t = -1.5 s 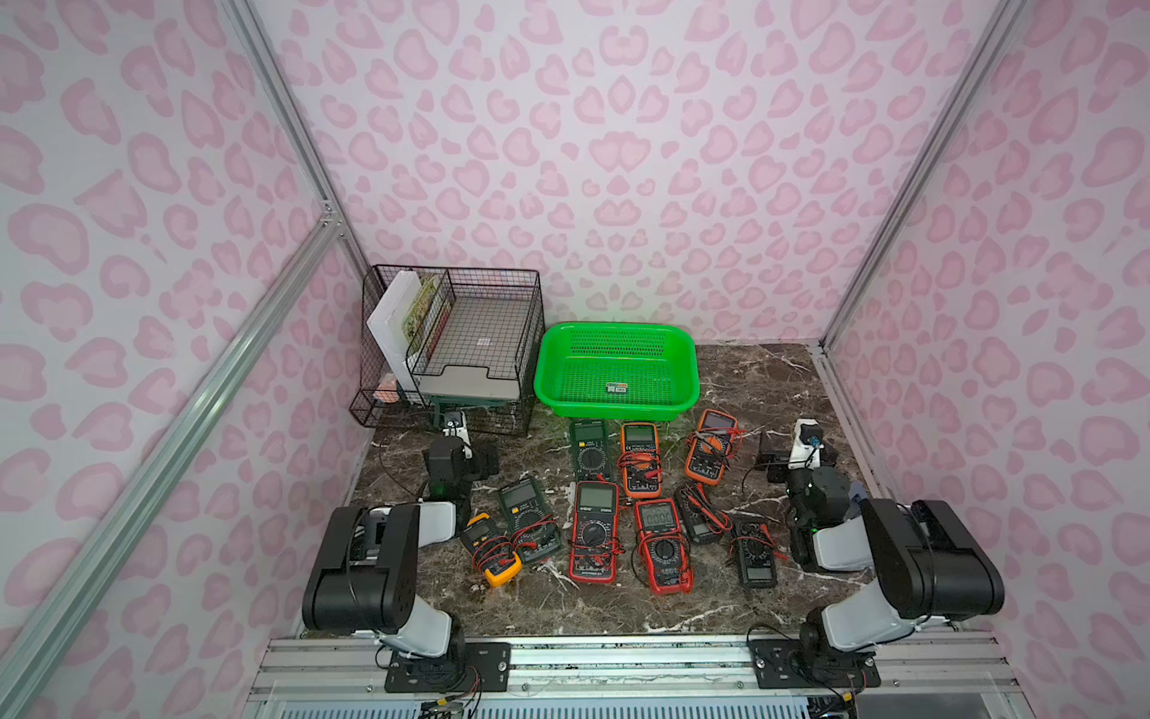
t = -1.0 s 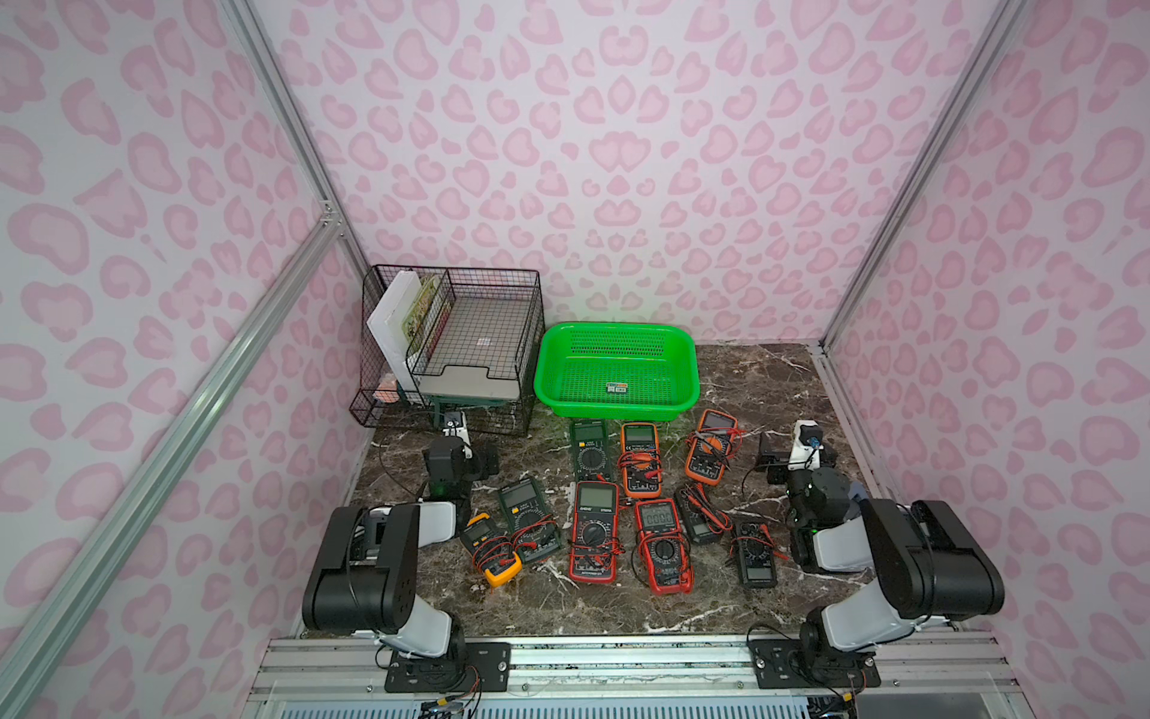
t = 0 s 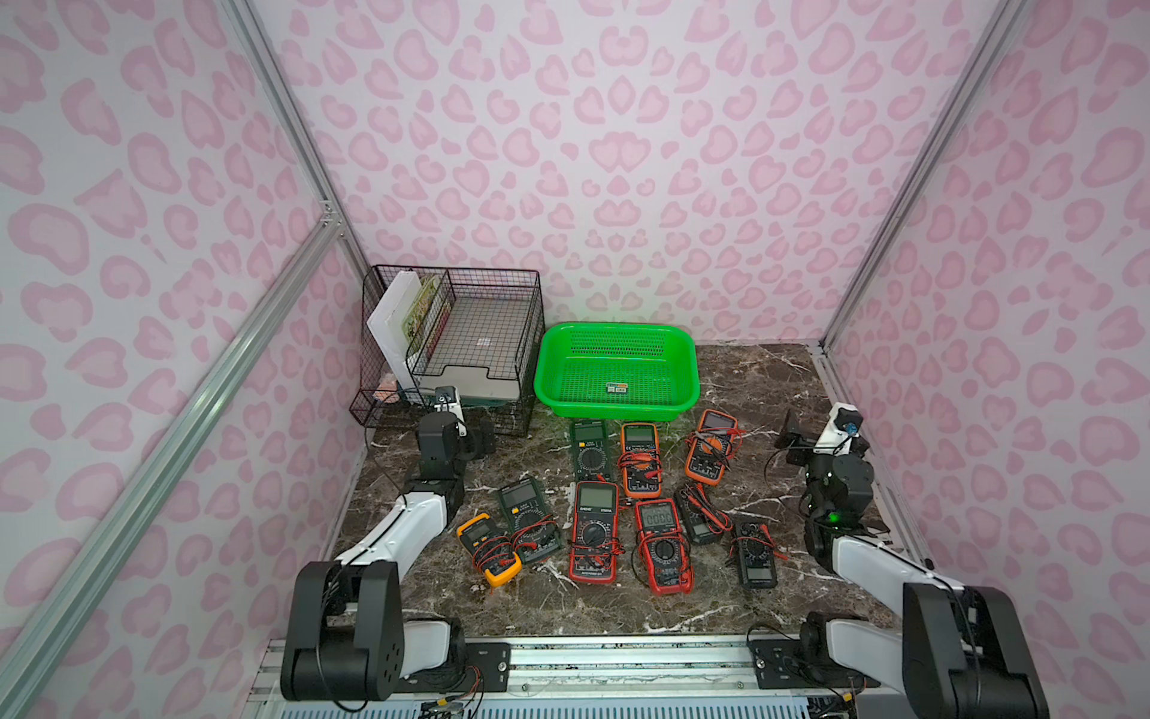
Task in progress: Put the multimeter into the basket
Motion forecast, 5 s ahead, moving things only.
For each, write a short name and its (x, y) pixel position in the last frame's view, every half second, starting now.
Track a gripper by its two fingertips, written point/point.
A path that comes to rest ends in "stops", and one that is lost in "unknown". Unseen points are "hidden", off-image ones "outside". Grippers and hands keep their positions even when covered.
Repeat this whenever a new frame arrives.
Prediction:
orange multimeter with leads: (712, 448) (712, 448) (712, 448) (712, 448) (712, 448) (712, 448) (712, 447) (717, 436) (725, 404) (707, 372) (674, 353)
left gripper: (471, 428)/(492, 428) (495, 428)/(519, 428) (520, 428)/(545, 428) (570, 419)/(593, 419) (576, 415)/(601, 415) stops
right gripper: (776, 440)/(798, 448) (753, 436)/(776, 442) (730, 431)/(755, 437) (710, 433)/(739, 439) (699, 436)/(730, 443) (693, 438)/(728, 445) (692, 441)/(729, 448) (699, 431)/(735, 434) (705, 402)/(744, 404) (686, 374)/(727, 375) (653, 357)/(693, 357)

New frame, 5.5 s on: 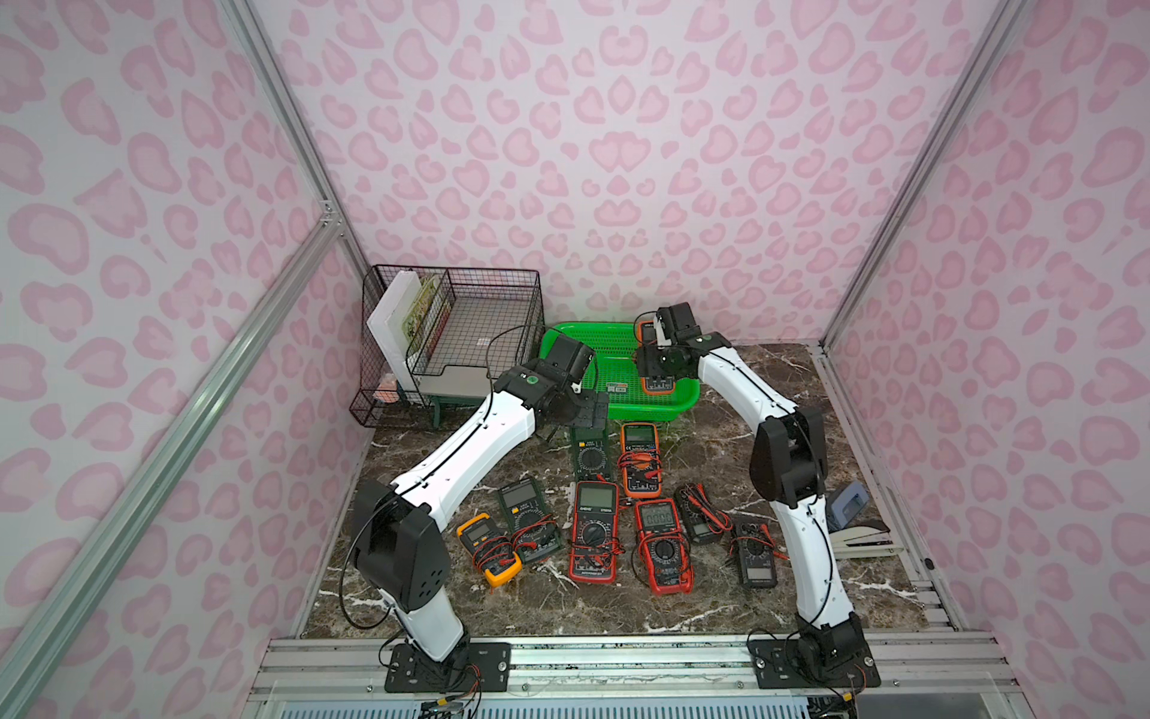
orange multimeter with leads: (654, 358) (661, 372) (668, 379) stops
left gripper: (579, 419)/(606, 419) (580, 421)/(607, 421) (580, 421)/(607, 421) (577, 424)/(606, 424) (568, 462)/(598, 462) (578, 501)/(612, 501) (582, 514)/(618, 514) stops
right gripper: (636, 361)/(674, 361) (645, 376)/(679, 376) (649, 376)/(688, 376) (649, 361)/(688, 361) (652, 378)/(688, 378) (661, 414)/(695, 414) (669, 441)/(699, 441) stops

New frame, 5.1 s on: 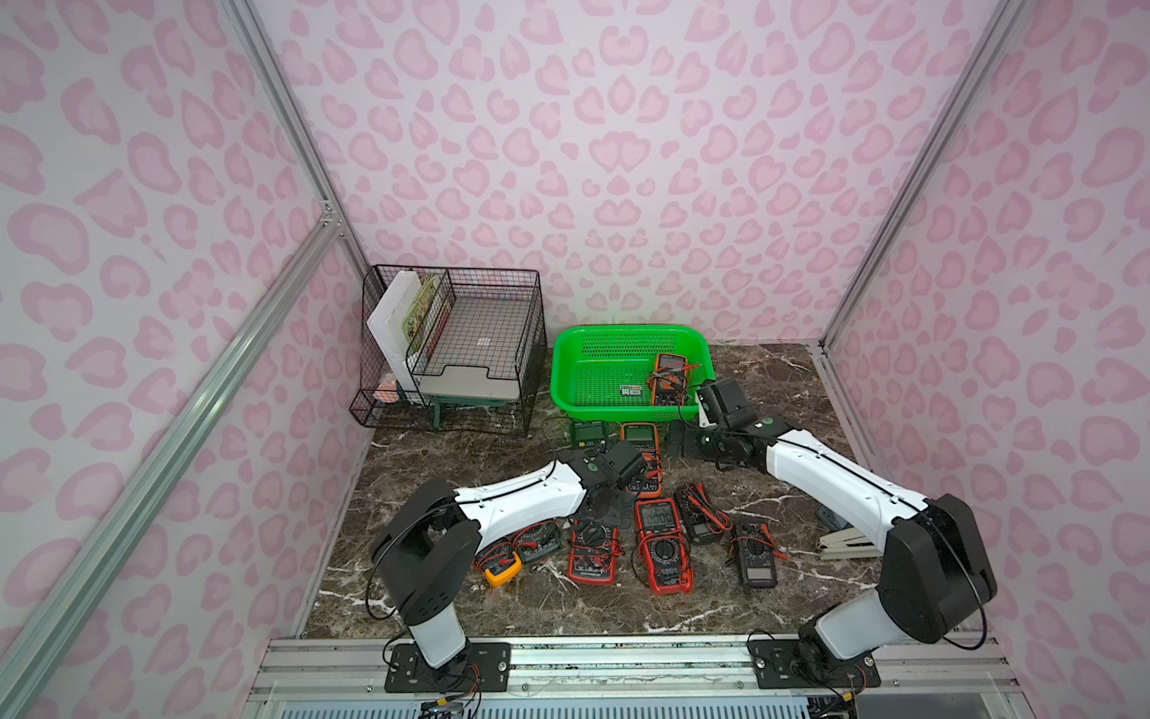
large red and grey multimeter: (595, 532) (595, 532) (595, 532) (595, 522) (598, 477) (599, 433) (597, 404) (595, 374) stops
left gripper: (579, 518)/(620, 518) (577, 521)/(618, 521) (576, 521)/(618, 521) (574, 509)/(619, 510) (578, 464)/(623, 467) (580, 421)/(623, 425) (580, 392)/(619, 396) (580, 363)/(615, 367) (580, 366)/(612, 368) stops
right gripper: (668, 440)/(699, 440) (668, 440)/(699, 440) (668, 439)/(699, 439) (667, 436)/(699, 436) (669, 426)/(701, 427) (670, 415)/(703, 417) (670, 405)/(703, 408) (670, 396)/(703, 399) (672, 396)/(705, 399) stops

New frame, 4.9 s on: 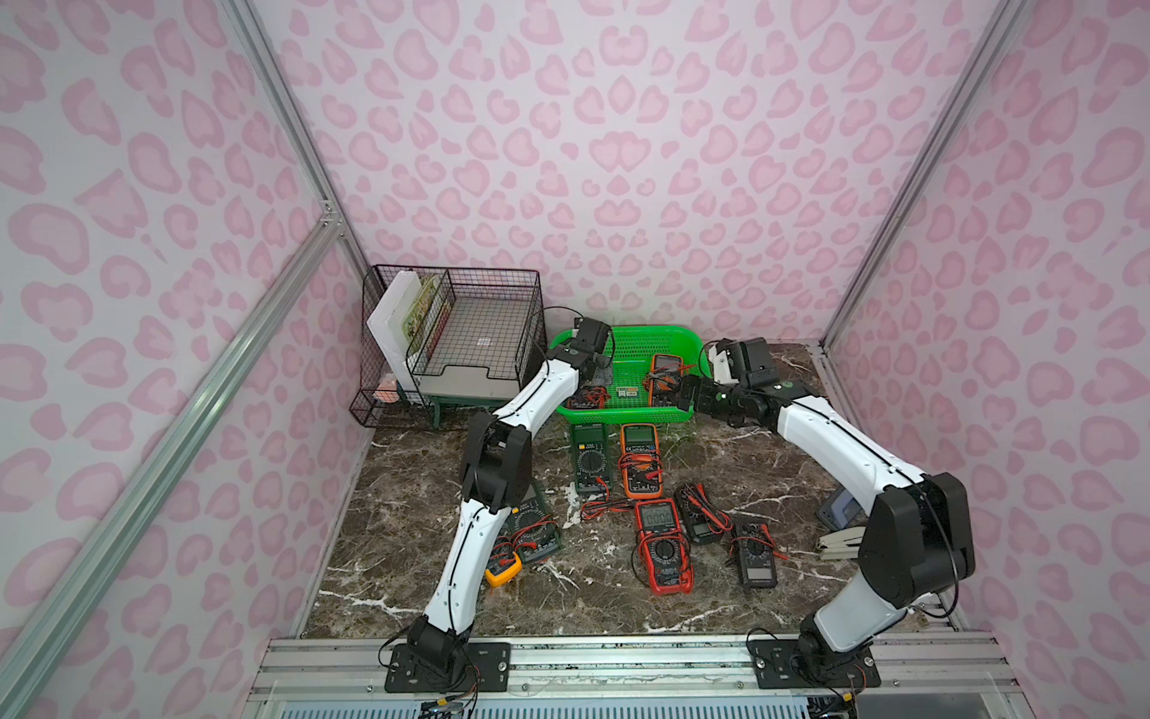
red multimeter: (663, 545) (663, 545) (663, 545) (663, 545) (663, 545) (663, 545) (663, 545) (665, 541) (668, 505) (670, 424) (664, 370)
left gripper: (575, 374)/(609, 376) (575, 359)/(615, 361) (591, 401)/(625, 401) (573, 447)/(606, 447) (559, 474)/(590, 474) (550, 482)/(582, 482) (548, 484)/(580, 484) (543, 473)/(573, 473) (550, 446)/(580, 446) (555, 437)/(586, 437) (562, 429)/(592, 429)
right gripper: (679, 394)/(712, 397) (681, 404)/(713, 408) (670, 451)/(704, 451) (654, 509)/(692, 509) (640, 542)/(685, 542) (637, 553)/(686, 551) (641, 555)/(686, 552) (643, 550)/(688, 546) (649, 519)/(694, 516) (649, 438)/(694, 437) (643, 382)/(687, 382)

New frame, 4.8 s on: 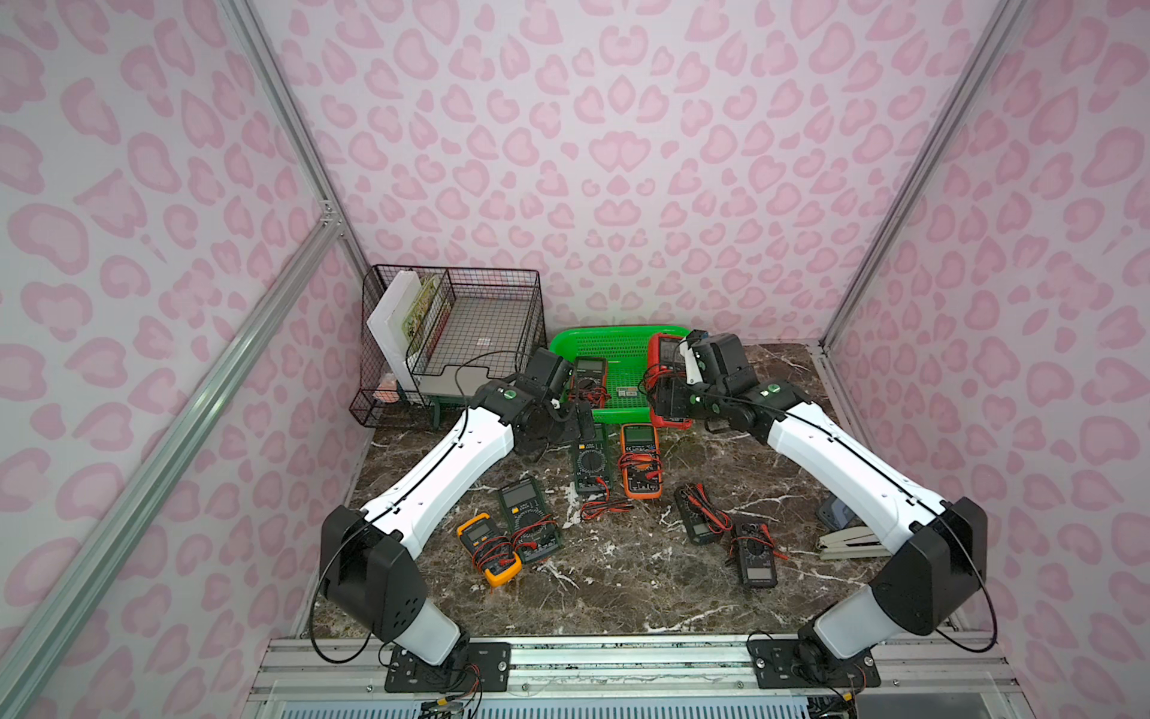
red multimeter: (668, 381) (658, 354) (634, 354) (632, 374) stops
left gripper: (561, 431)/(591, 431) (564, 424)/(593, 424) (562, 424)/(591, 424) (562, 430)/(591, 430) (564, 426)/(593, 426) (558, 433)/(587, 433) (552, 439)/(581, 439) (546, 446)/(575, 446) stops
right gripper: (647, 394)/(692, 394) (636, 365)/(679, 365) (615, 363)/(656, 363) (615, 379)/(650, 379) (609, 376)/(649, 376) (615, 397)/(653, 397) (620, 418)/(657, 418) (625, 439)/(661, 439) (624, 464)/(661, 464) stops

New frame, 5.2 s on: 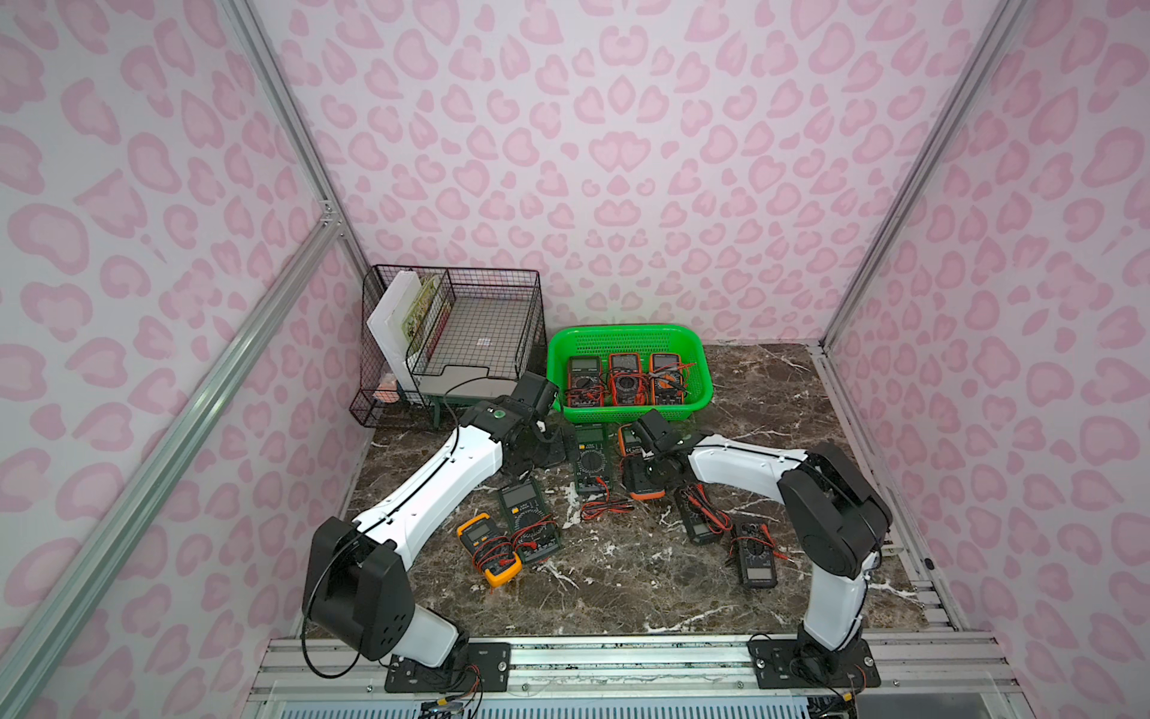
orange multimeter with leads: (640, 462) (649, 466) (647, 460) (654, 430) (671, 391) (679, 367) (676, 360) (673, 356) (670, 365) stops
left gripper: (546, 448)/(575, 448) (548, 440)/(577, 440) (553, 430)/(582, 430) (561, 407)/(590, 407) (571, 397)/(600, 397) (579, 394)/(608, 394) stops
right gripper: (622, 471)/(661, 466) (631, 475)/(670, 469) (627, 471)/(670, 466) (636, 445)/(677, 442) (651, 408)/(692, 408) (658, 383)/(698, 383) (657, 374)/(696, 374) (656, 368)/(693, 368) (654, 374)/(690, 372) (655, 370)/(694, 369) (659, 363)/(701, 363)

